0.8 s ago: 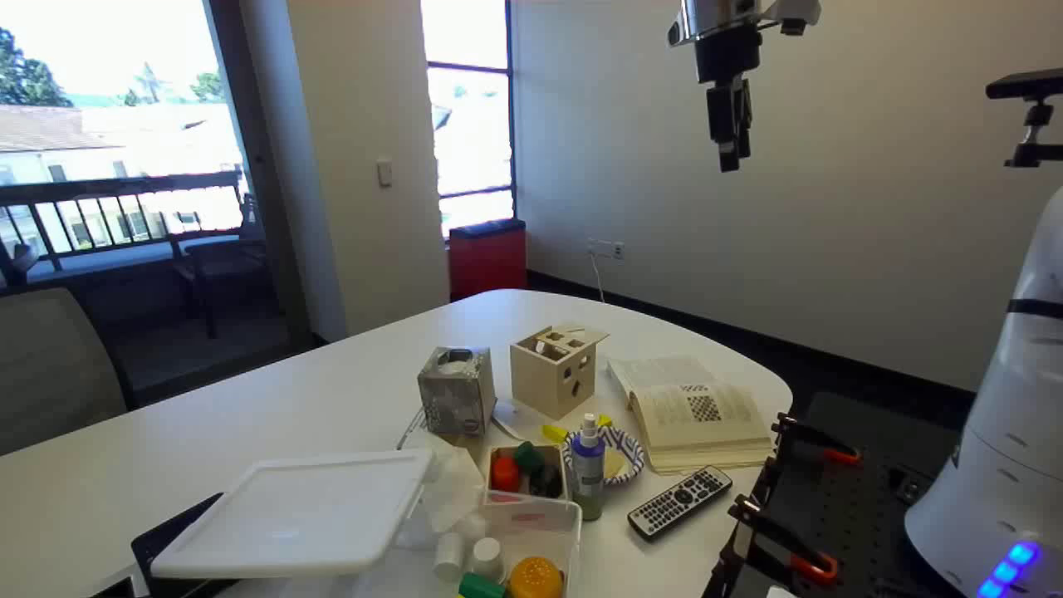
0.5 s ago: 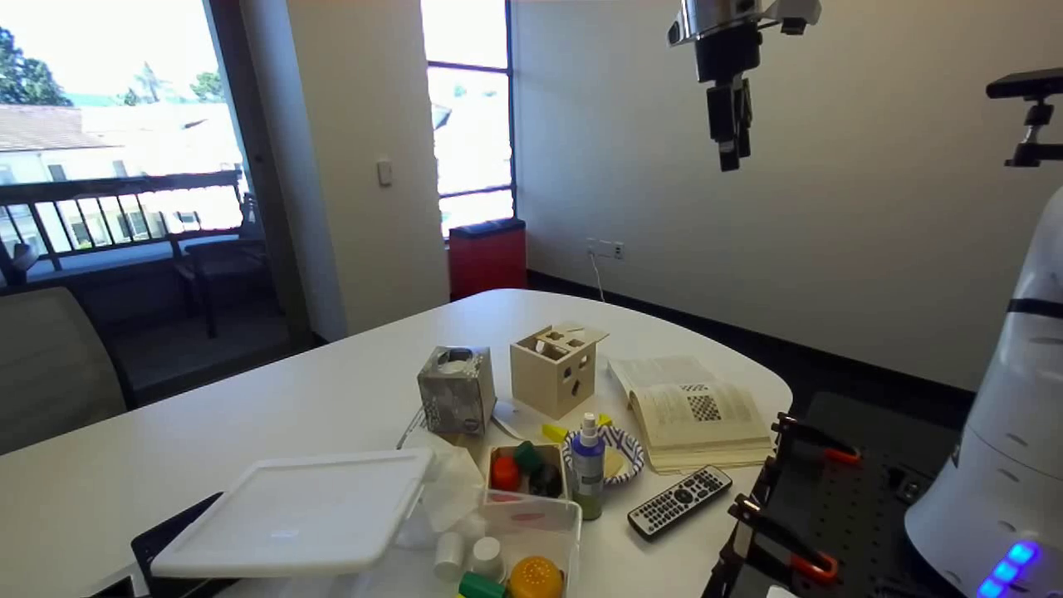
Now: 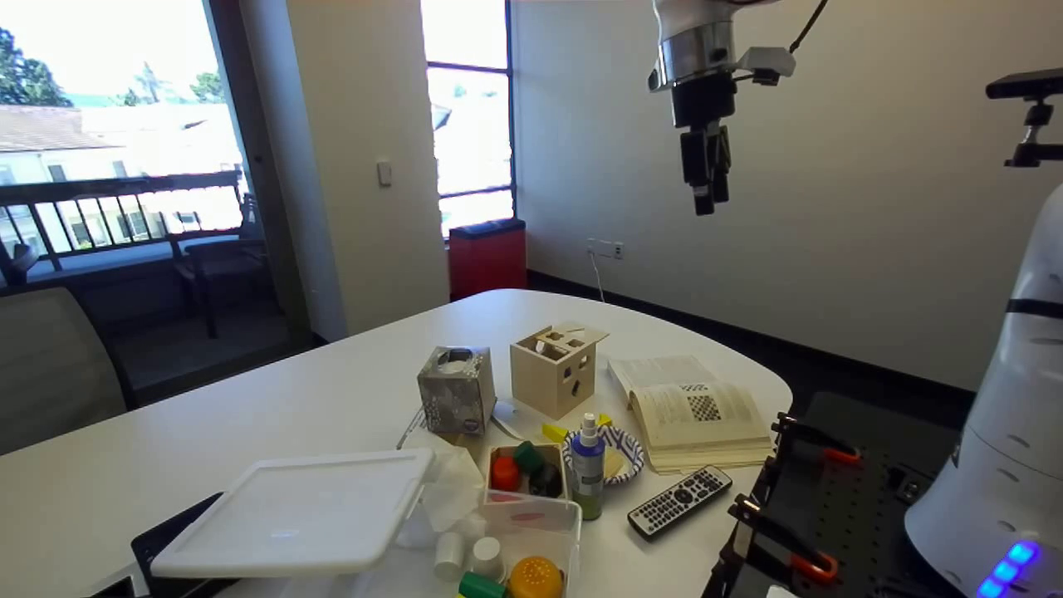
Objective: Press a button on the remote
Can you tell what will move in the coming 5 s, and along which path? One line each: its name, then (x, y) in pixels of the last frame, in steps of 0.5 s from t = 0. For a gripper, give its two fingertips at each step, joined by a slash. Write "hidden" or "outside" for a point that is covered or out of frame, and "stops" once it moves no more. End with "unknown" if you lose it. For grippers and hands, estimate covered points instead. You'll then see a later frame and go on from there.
gripper: (717, 204)/(704, 215) (696, 319)/(676, 336) (688, 395)/(659, 412) (678, 449)/(665, 457) (672, 465)/(672, 465) (672, 477)/(671, 477) (681, 485)/(681, 485) (688, 493)/(687, 493) stops

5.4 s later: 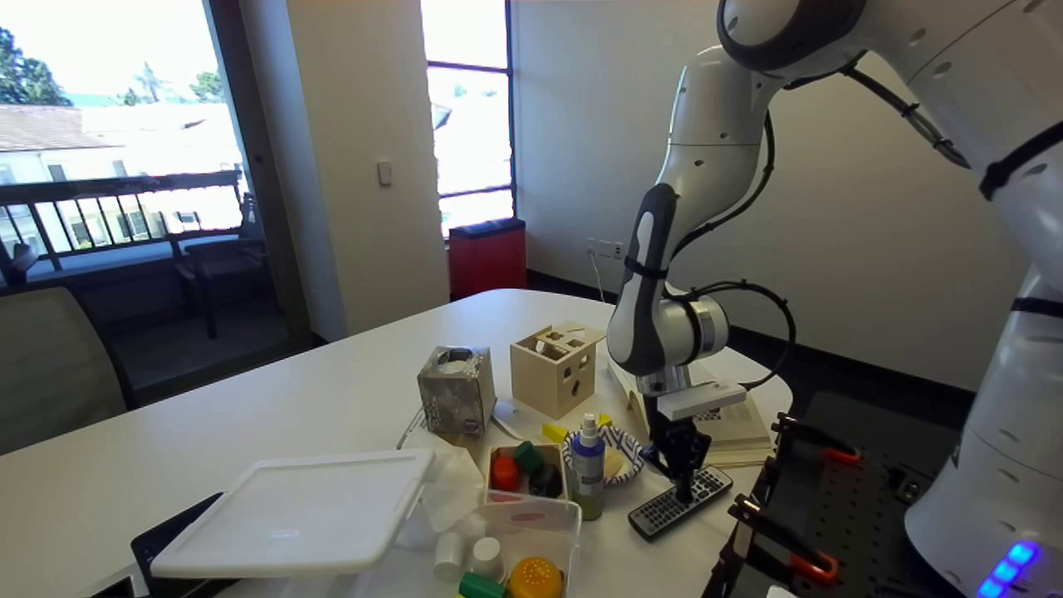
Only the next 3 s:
gripper: (686, 497)/(686, 497) (684, 500)/(684, 500) (682, 501)/(682, 501) (680, 503)/(680, 503) (679, 489)/(679, 489) (673, 447)/(664, 451) (661, 375)/(631, 389)

